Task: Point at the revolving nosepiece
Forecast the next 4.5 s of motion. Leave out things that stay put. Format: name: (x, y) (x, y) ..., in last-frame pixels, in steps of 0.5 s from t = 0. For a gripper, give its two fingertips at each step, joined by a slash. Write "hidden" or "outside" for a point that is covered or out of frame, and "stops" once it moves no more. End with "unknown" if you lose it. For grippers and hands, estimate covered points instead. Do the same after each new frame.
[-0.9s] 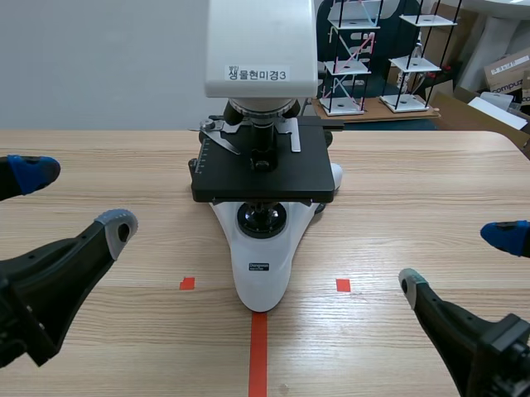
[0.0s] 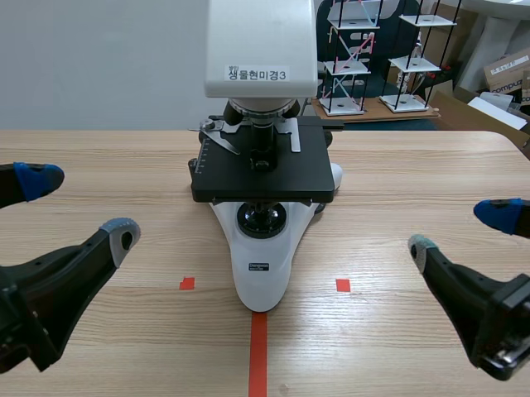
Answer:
right gripper: (477, 210)/(416, 241) (410, 161)/(378, 174) (357, 122)/(348, 121) stops

